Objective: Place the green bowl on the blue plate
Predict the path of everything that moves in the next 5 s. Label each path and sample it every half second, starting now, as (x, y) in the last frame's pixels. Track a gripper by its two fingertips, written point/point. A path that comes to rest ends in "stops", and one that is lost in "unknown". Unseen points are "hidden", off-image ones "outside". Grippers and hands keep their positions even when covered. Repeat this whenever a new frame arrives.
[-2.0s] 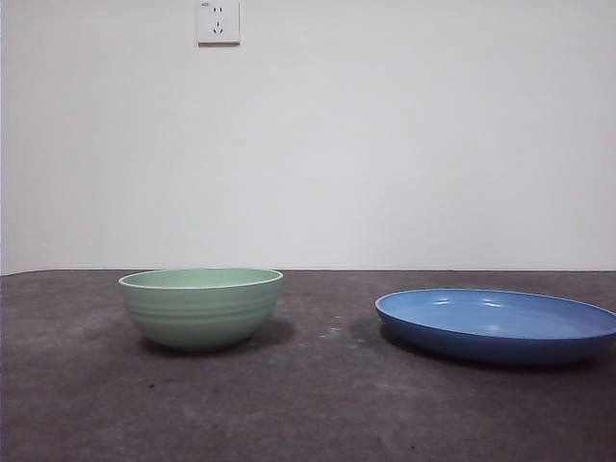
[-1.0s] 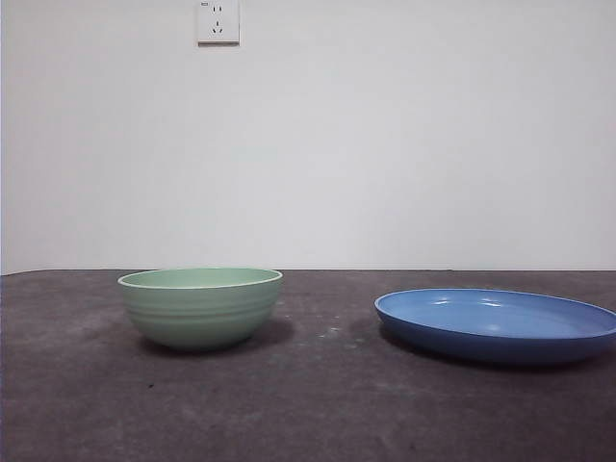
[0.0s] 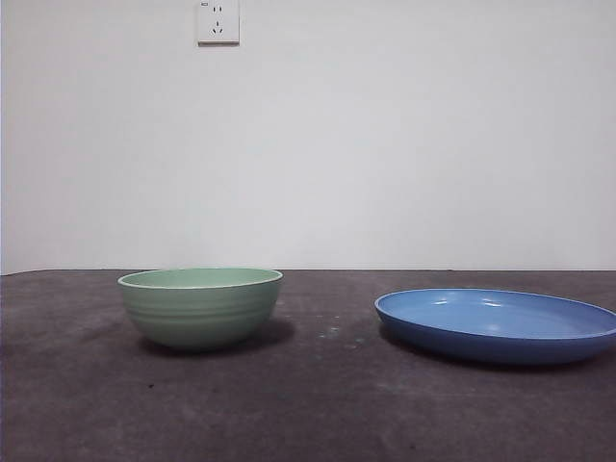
green bowl: (200, 308) (200, 308) (200, 308) (200, 308) (200, 308) (200, 308) (200, 308) (200, 308) (198, 307) (213, 293) (284, 211)
left gripper: outside outside outside outside (52, 95)/(121, 49) (75, 157)/(145, 127) (98, 248)/(168, 232) (110, 293)/(167, 282) (125, 299)/(152, 294) (147, 280)/(159, 277) (216, 204)/(227, 200)

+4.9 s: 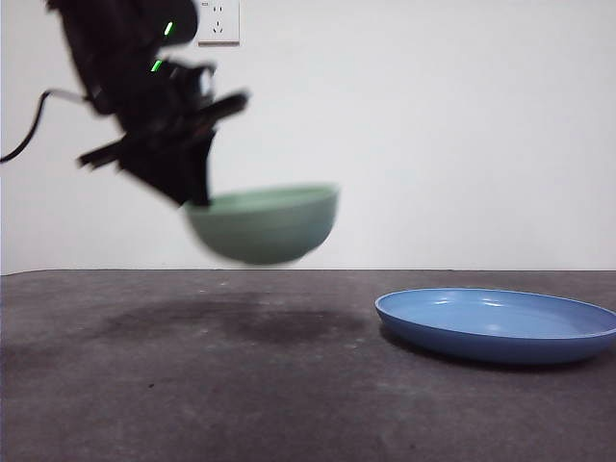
green bowl: (262, 223) (370, 166) (439, 218) (477, 271) (486, 296) stops
left gripper: (194, 213)/(206, 209) (299, 171)/(309, 167) (366, 222)/(377, 218) (402, 273)/(413, 269) (401, 291)/(430, 282) (388, 272)/(432, 261) (342, 145)/(386, 125) (249, 41)/(292, 18) (168, 14)/(212, 0) outside outside

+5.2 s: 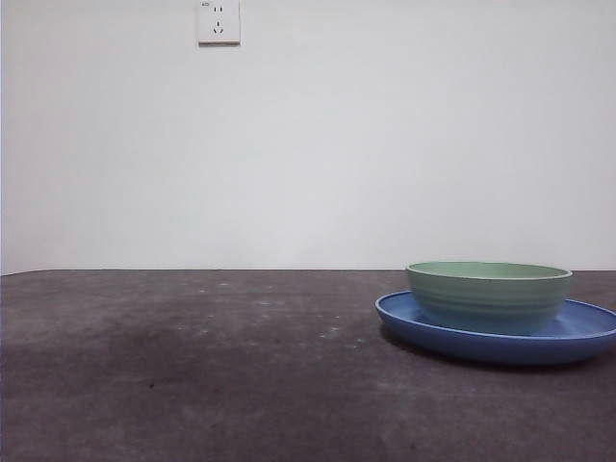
green bowl: (488, 300) (488, 300) (488, 300) (488, 300) (484, 299) (449, 248) (323, 213) (300, 277) (291, 299) stops
blue plate: (498, 325) (498, 325) (498, 325) (498, 325) (494, 324) (458, 272) (325, 241) (302, 305) (295, 327) stops
right gripper: outside (609, 146)/(614, 171) (576, 267)/(614, 291) (582, 317)/(607, 327) (583, 321)/(597, 327) (547, 266)/(559, 272) (419, 241)/(429, 246) (399, 302)/(408, 306) (386, 290)/(417, 304) (436, 147)/(476, 170) (492, 35)/(531, 76)

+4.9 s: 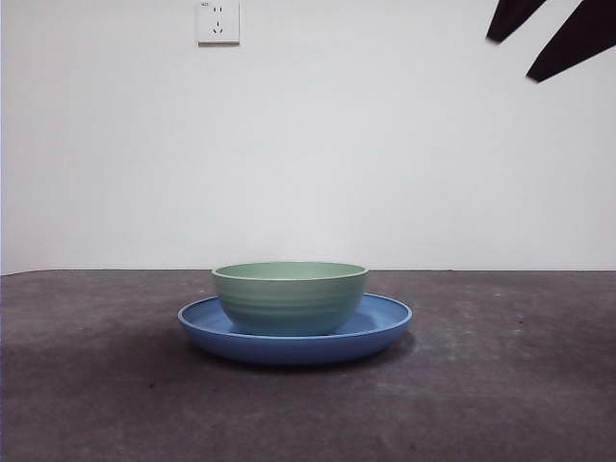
right gripper: (491, 40)/(531, 79) (499, 0)/(529, 54) (499, 3)/(529, 53) (513, 26)/(521, 35) stops

